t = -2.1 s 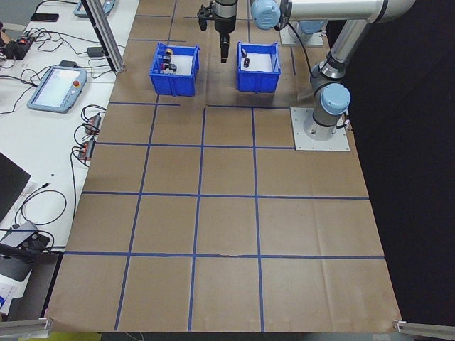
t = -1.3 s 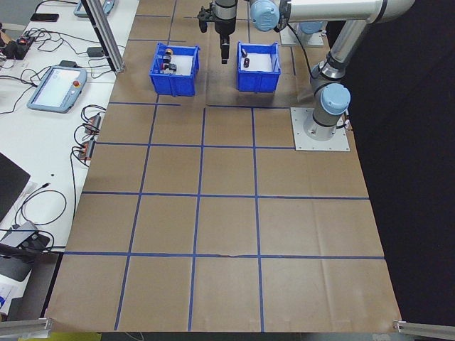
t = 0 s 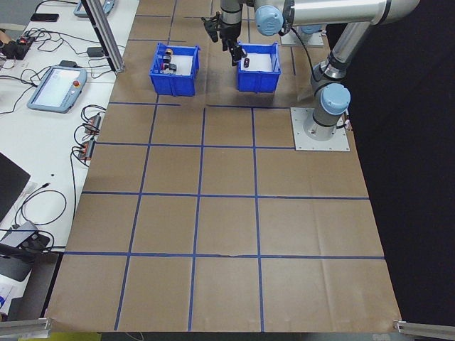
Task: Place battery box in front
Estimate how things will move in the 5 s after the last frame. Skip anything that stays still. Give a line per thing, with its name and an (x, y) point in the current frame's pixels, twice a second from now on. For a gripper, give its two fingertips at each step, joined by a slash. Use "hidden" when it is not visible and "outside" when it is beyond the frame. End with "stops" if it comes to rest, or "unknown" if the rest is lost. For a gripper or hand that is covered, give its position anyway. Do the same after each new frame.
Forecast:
blue bin with dark batteries: (258, 67) (258, 67) (258, 67) (258, 67) (258, 67) (258, 67) (258, 67) (260, 67) (258, 67) (255, 66) (243, 68)
blue bin with colored push buttons: (175, 69) (175, 69) (175, 69) (175, 69) (175, 69) (175, 69) (175, 69) (175, 69) (171, 60) (166, 47) (165, 33)
right gripper: (234, 65)/(241, 58) (240, 60)/(252, 57) (247, 57)/(261, 56) (255, 54)/(271, 56) (262, 50)/(280, 56) (264, 55)/(283, 59) (265, 62)/(283, 64) (271, 61)/(279, 63) (271, 60)/(277, 61) (270, 58)/(275, 59) (260, 60)/(266, 61)
left gripper: outside outside outside outside (178, 31)/(197, 33) (181, 47)/(200, 49) (185, 66)/(204, 66) (188, 67)/(199, 68) (186, 56)/(194, 57) (181, 40)/(188, 41) (178, 31)/(185, 32)

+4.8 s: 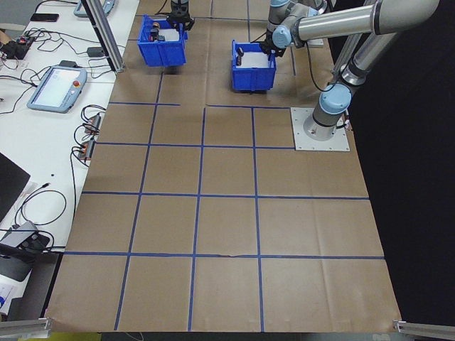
blue bin with dark batteries: (253, 66) (232, 70) (210, 74) (193, 69) (178, 61) stops
blue bin with colored push buttons: (163, 40) (168, 24) (174, 8) (185, 3) (199, 2) (206, 2) (214, 1) (221, 4) (226, 11) (232, 17) (236, 29)
right gripper: (269, 58)/(274, 58) (249, 62)/(255, 63) (230, 67)/(236, 68) (212, 62)/(219, 64) (197, 55)/(203, 56) (196, 54)/(202, 55) (195, 53)/(201, 54) (193, 51)/(202, 54) (190, 49)/(204, 53) (188, 46)/(206, 52) (205, 51)/(212, 49)
left gripper: (178, 31)/(185, 32) outside outside outside outside outside outside outside outside (246, 9)/(252, 9) (250, 20)/(256, 20)

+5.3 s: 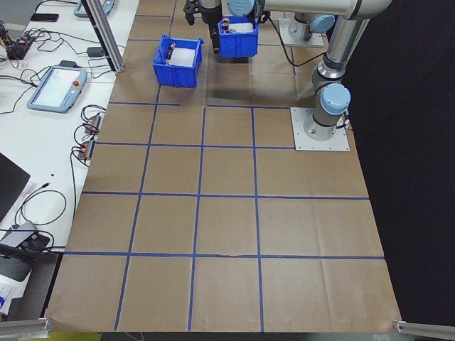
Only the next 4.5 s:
blue bin with colored push buttons: (238, 36) (238, 50) (239, 57) stops
right gripper: (216, 54)/(215, 48) (220, 54)/(220, 48) (220, 56)/(220, 51) (219, 59)/(219, 53) (218, 62)/(218, 57) (218, 65)/(218, 59) stops
left gripper: (253, 27)/(259, 28) (253, 42)/(259, 42) (252, 48)/(260, 48) outside outside outside outside outside outside outside

